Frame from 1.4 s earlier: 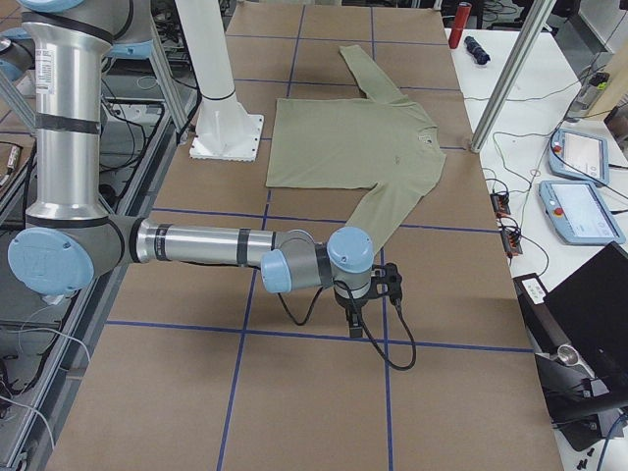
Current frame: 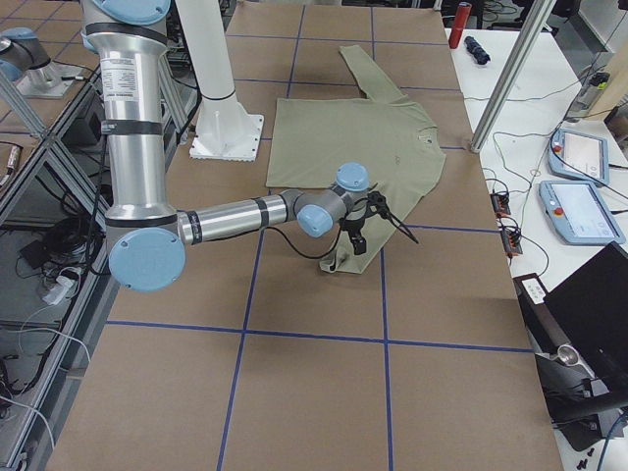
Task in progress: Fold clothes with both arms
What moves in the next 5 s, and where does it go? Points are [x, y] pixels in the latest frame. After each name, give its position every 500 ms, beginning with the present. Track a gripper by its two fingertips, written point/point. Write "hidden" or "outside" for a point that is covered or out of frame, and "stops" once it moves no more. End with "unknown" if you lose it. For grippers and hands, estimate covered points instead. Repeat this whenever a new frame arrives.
robot's right gripper: [346, 231]/[357, 253] [339, 236]/[350, 256] [338, 241]/[349, 262] [340, 251]/[346, 263] [343, 253]/[343, 253] [351, 220]/[351, 221] [377, 156]/[377, 157] [390, 104]/[391, 105] [382, 76]/[382, 76] [371, 77]/[371, 77] [377, 81]/[378, 82]

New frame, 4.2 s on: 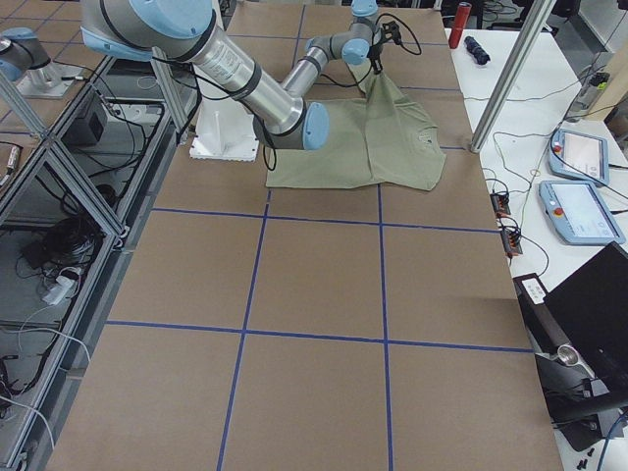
robot's left gripper: outside/[363, 3] outside/[363, 3] outside/[363, 4] outside/[363, 6] [368, 7]/[367, 12] [364, 22]/[365, 29] [357, 30]/[361, 38] [350, 38]/[354, 47] [346, 42]/[350, 51] stops
robot's right gripper: [377, 73]/[377, 74] [372, 80]/[372, 80] [379, 76]/[382, 81] [381, 60]/[387, 76] [379, 66]/[384, 83] [375, 92]/[377, 108] [377, 119]/[379, 137] [375, 134]/[378, 153] [373, 140]/[376, 158] stops

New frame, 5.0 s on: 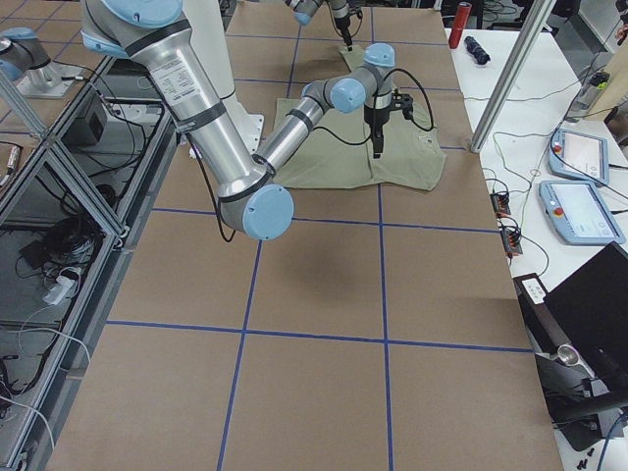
robot's left gripper: [346, 43]/[349, 52] [346, 44]/[349, 52] [346, 44]/[349, 52] [346, 45]/[349, 52] [347, 48]/[349, 51] [348, 50]/[348, 50] [350, 49]/[350, 49] [361, 46]/[361, 47] [383, 60]/[383, 60] [393, 82]/[394, 83] [374, 112]/[374, 112]
robot's right gripper: [373, 140]/[376, 158] [373, 139]/[376, 157] [373, 139]/[376, 157] [373, 138]/[376, 157] [373, 138]/[376, 156] [373, 138]/[377, 156] [373, 145]/[376, 164] [376, 165]/[381, 184] [372, 185]/[378, 205] [370, 190]/[375, 211] [369, 191]/[374, 212]

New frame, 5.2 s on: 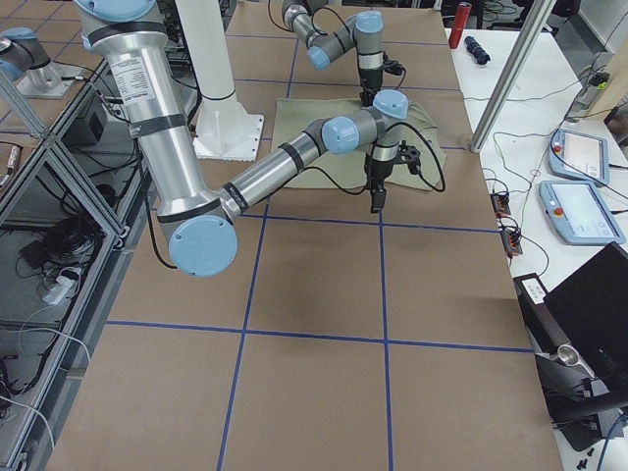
robot's left gripper: [373, 122]/[373, 123] [366, 149]/[367, 149] [357, 157]/[364, 161] [360, 143]/[369, 150] [350, 110]/[354, 119] [336, 78]/[338, 87] [331, 67]/[332, 76] stops
robot's right gripper: [369, 190]/[374, 212] [370, 189]/[374, 210] [371, 188]/[376, 209] [371, 187]/[376, 209] [356, 177]/[358, 198] [312, 173]/[310, 192] [286, 169]/[283, 188] [280, 174]/[276, 191] [278, 175]/[275, 190] [277, 180]/[275, 188] [276, 181]/[274, 189]

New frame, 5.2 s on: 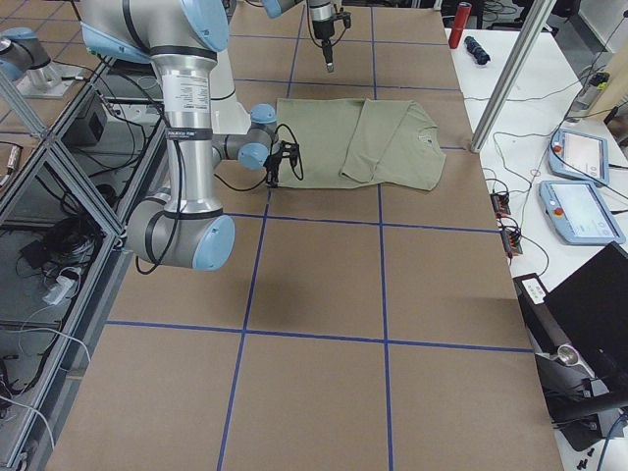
robot's left gripper: [330, 64]/[331, 73] [329, 65]/[331, 73] [316, 74]/[318, 83] [291, 85]/[292, 97] [282, 92]/[283, 105] [282, 94]/[284, 105] [282, 96]/[283, 105] [282, 97]/[283, 106] [282, 99]/[283, 105] [282, 102]/[282, 102] [279, 92]/[279, 92]
robot's right gripper: [276, 182]/[274, 188] [274, 182]/[274, 183] [274, 169]/[274, 169] [274, 164]/[274, 164] [274, 164]/[274, 164] [274, 164]/[274, 165] [274, 165]/[274, 165] [274, 165]/[274, 165] [274, 165]/[274, 165] [275, 164]/[275, 165] [276, 159]/[276, 160]

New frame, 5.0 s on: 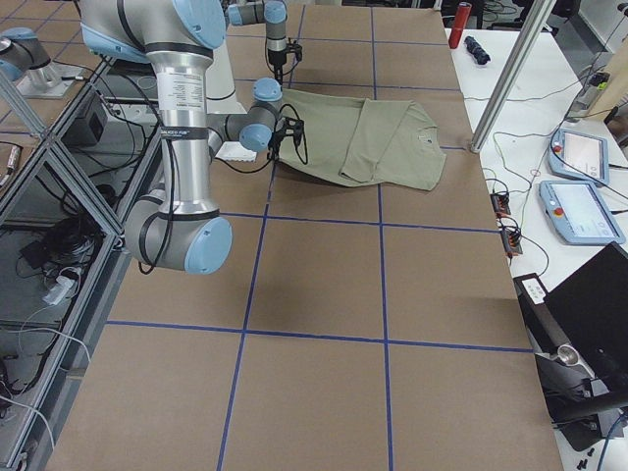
olive green long-sleeve shirt: [354, 138] [338, 138] [328, 138] [335, 140] [345, 141] [354, 142] [358, 142] [359, 143] stops
robot's left gripper: [279, 92]/[279, 92] [270, 73]/[270, 73] [255, 65]/[255, 66] [267, 65]/[267, 65] [302, 63]/[302, 63] [331, 66]/[331, 66] [357, 68]/[357, 69] [373, 79]/[373, 80] [380, 91]/[380, 91] [383, 92]/[383, 92] [381, 90]/[385, 94]
robot's right gripper: [276, 159]/[276, 160] [260, 155]/[260, 155] [241, 145]/[241, 146] [270, 141]/[270, 141] [318, 137]/[318, 137] [363, 138]/[363, 138] [379, 146]/[379, 146] [389, 153]/[389, 153] [398, 172]/[398, 172] [401, 169]/[401, 169] [399, 160]/[398, 169]

